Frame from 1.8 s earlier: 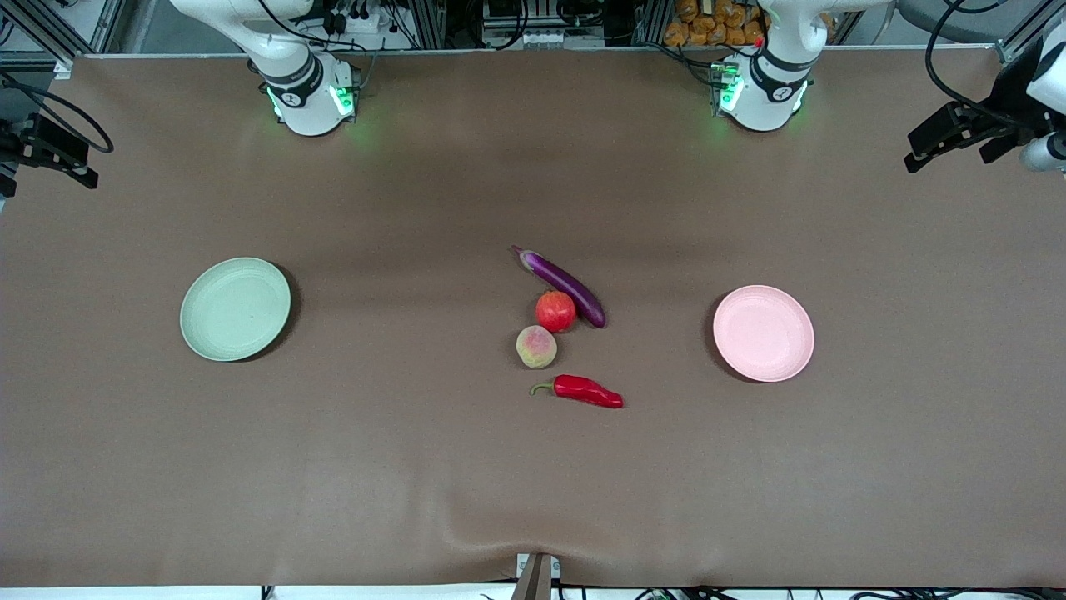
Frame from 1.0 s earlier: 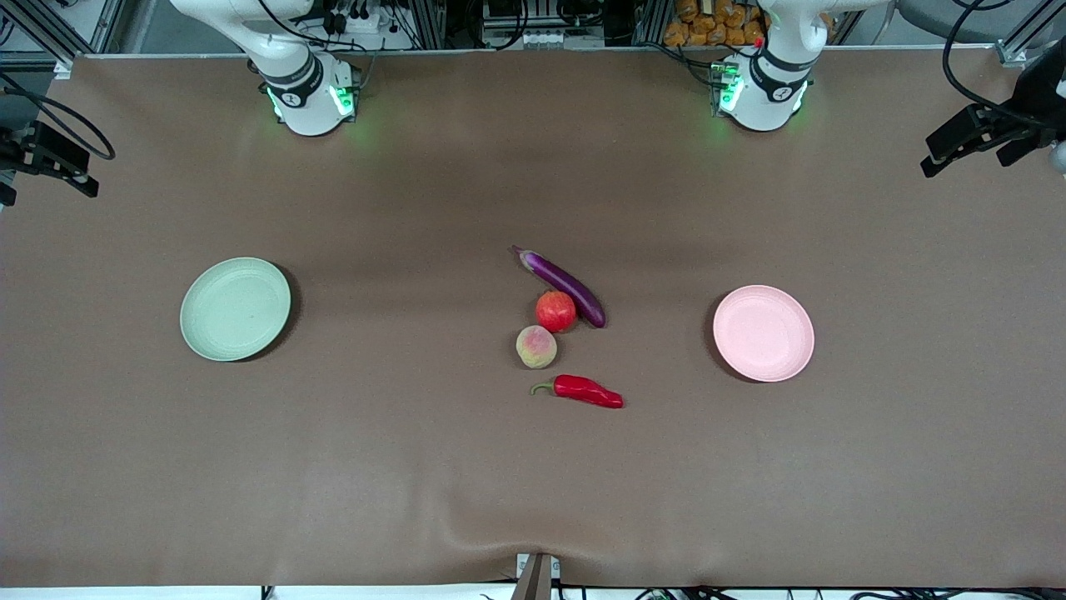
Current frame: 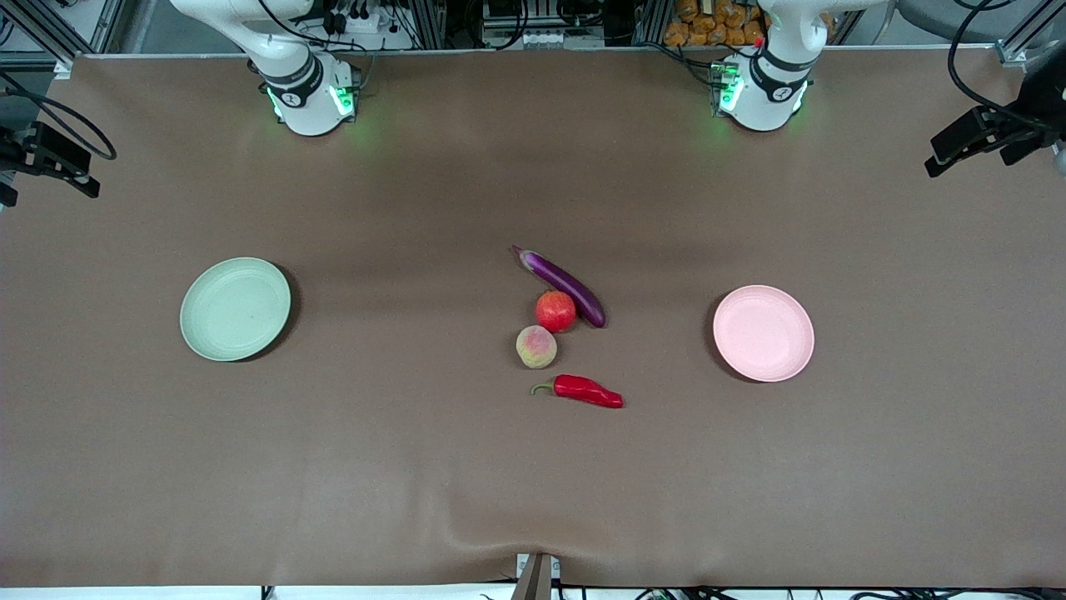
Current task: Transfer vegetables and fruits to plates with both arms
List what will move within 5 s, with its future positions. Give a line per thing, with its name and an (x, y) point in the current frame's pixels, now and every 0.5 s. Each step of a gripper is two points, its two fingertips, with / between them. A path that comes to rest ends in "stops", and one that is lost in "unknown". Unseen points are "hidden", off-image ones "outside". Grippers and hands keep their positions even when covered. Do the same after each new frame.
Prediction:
red chili pepper: (583, 390) (583, 390) (583, 390) (583, 390) (583, 390) (583, 390) (583, 390) (583, 390) (583, 389) (586, 387) (630, 399)
robot's left gripper: (931, 172)/(1000, 160) (927, 173)/(996, 161) (889, 214)/(952, 198) (772, 286)/(823, 260) (668, 361)/(702, 323) (598, 397)/(621, 357) (581, 397)/(601, 360) (581, 400)/(601, 363) (582, 401)/(600, 368) (586, 396)/(596, 378) (623, 418)/(633, 407)
robot's right gripper: (19, 200)/(95, 192) (19, 200)/(96, 192) (19, 200)/(96, 192) (20, 200)/(97, 192) (21, 200)/(97, 192) (21, 200)/(97, 192) (23, 201)/(98, 192) (23, 201)/(98, 192) (40, 216)/(112, 208) (48, 222)/(118, 213) (110, 228)/(168, 218)

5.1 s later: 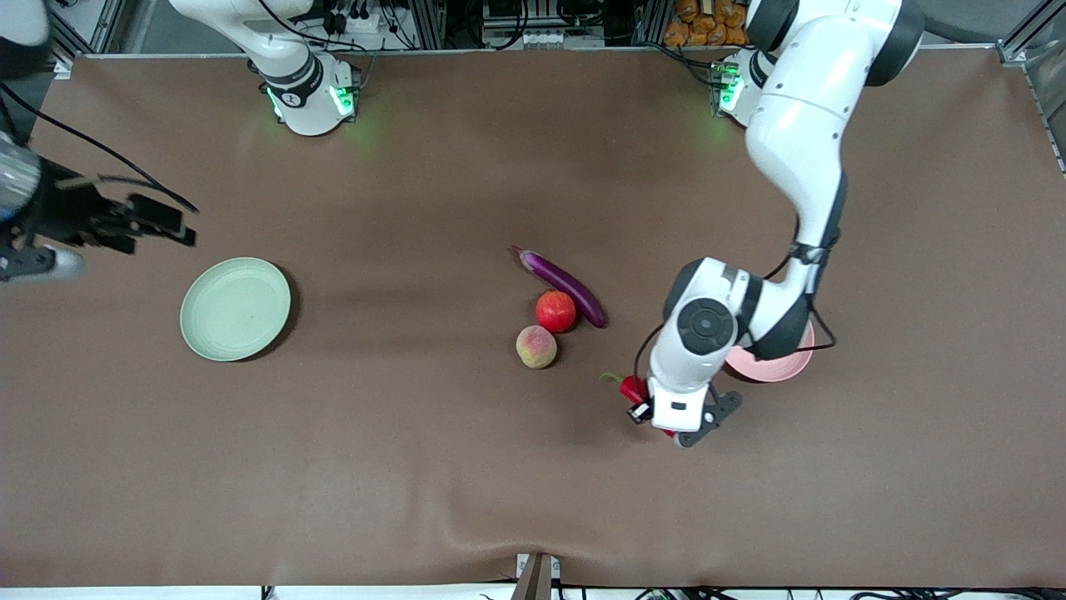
red chili pepper: (650, 405) (752, 358) (760, 343) (764, 336) (773, 346) (779, 353) stops
pink-green peach: (536, 347) (536, 347) (536, 347) (536, 347) (536, 347) (536, 347) (536, 347) (446, 349) (355, 326) (269, 302) (245, 288)
robot's left gripper: (648, 415)/(660, 405) (749, 378)/(767, 374) (771, 350)/(788, 348) (748, 350)/(770, 349) (736, 354)/(783, 349) (802, 333)/(858, 322) (885, 264)/(951, 247) (885, 228)/(952, 212) (722, 230)/(778, 213) (596, 256)/(633, 230) (549, 267)/(577, 237)
robot's right gripper: (139, 248)/(194, 240) (281, 324)/(332, 331) (431, 369)/(475, 382) (487, 359)/(525, 377) (511, 353)/(545, 377) (513, 339)/(546, 364) (519, 340)/(545, 361) (428, 344)/(458, 366) (308, 323)/(345, 336) (247, 304)/(281, 306) (215, 293)/(247, 292)

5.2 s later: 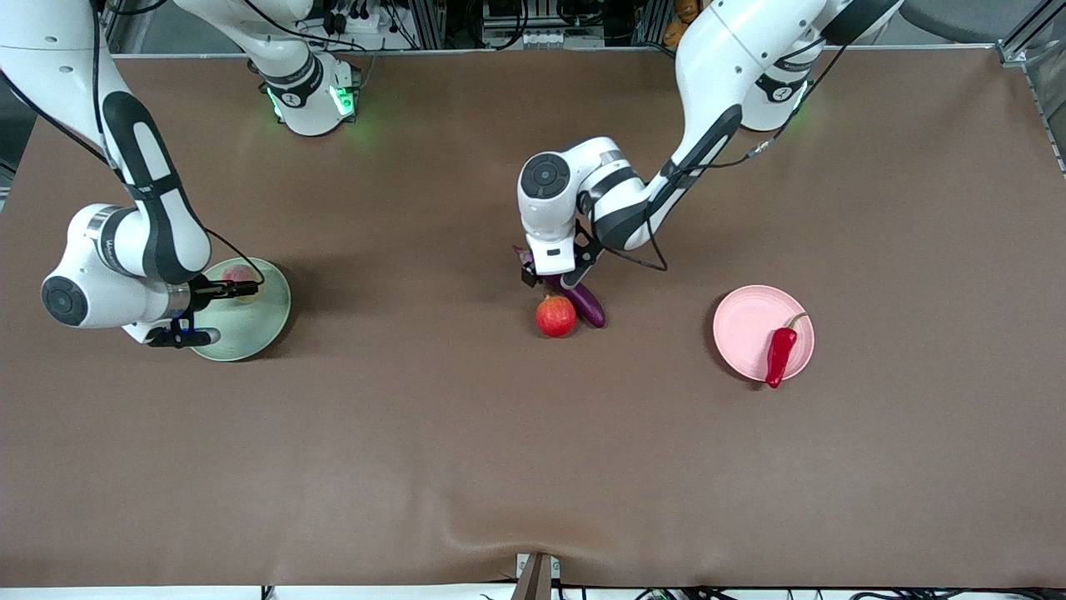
purple eggplant: (563, 285) (563, 285) (563, 285) (567, 282) (598, 251) (660, 271) (729, 306) (747, 319) stops
red pomegranate: (555, 315) (555, 315) (555, 315) (555, 315) (555, 315) (555, 315) (555, 315) (555, 315) (555, 315) (555, 315) (531, 332)
robot's left gripper: (538, 280)/(563, 248) (527, 290)/(551, 258) (531, 286)/(555, 254) (542, 274)/(552, 261) (573, 228)/(583, 216) (655, 246)/(670, 238) (720, 276)/(737, 273) (736, 291)/(753, 290) (754, 289)/(770, 287) (747, 290)/(763, 288) (738, 292)/(759, 290)
robot's right gripper: (221, 288)/(252, 286) (213, 286)/(251, 285) (211, 296)/(251, 293) (258, 305)/(304, 306) (287, 304)/(331, 315) (388, 304)/(427, 328) (491, 316)/(529, 339) (516, 320)/(562, 319) (531, 322)/(575, 316) (531, 321)/(574, 314) (523, 333)/(561, 331)

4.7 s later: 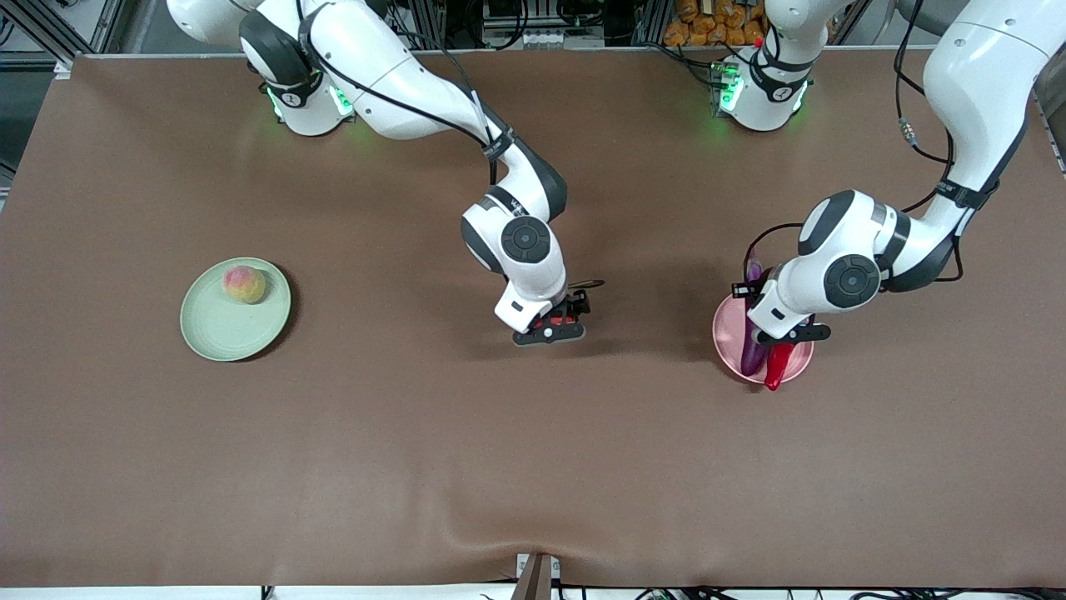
red pomegranate: (555, 315) (505, 340) (349, 339) (265, 322) (225, 313) (228, 315) (235, 316) stops
robot's left gripper: (744, 291)/(759, 289) (734, 294)/(766, 290) (763, 303)/(813, 295) (838, 287)/(899, 270) (861, 281)/(927, 263) (901, 260)/(967, 240) (898, 225)/(964, 206) (886, 223)/(954, 210) (884, 214)/(954, 206) (881, 204)/(949, 198) (882, 201)/(950, 195)
robot's right gripper: (533, 323)/(574, 317) (484, 342)/(524, 342) (327, 344)/(370, 340) (217, 323)/(253, 315) (211, 320)/(245, 312) (213, 321)/(246, 314) (200, 324)/(238, 315) (176, 330)/(216, 320) (138, 335)/(182, 320) (103, 323)/(157, 311) (42, 240)/(105, 245)

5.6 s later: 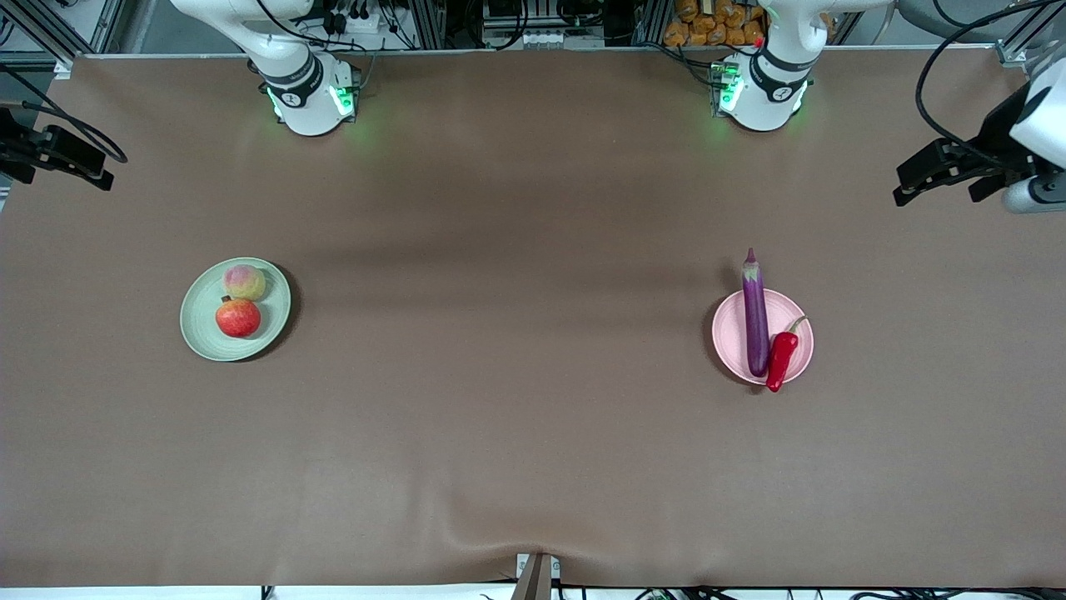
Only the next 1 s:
robot's left gripper: (899, 201)/(968, 196) (915, 197)/(988, 193) (920, 195)/(993, 192)

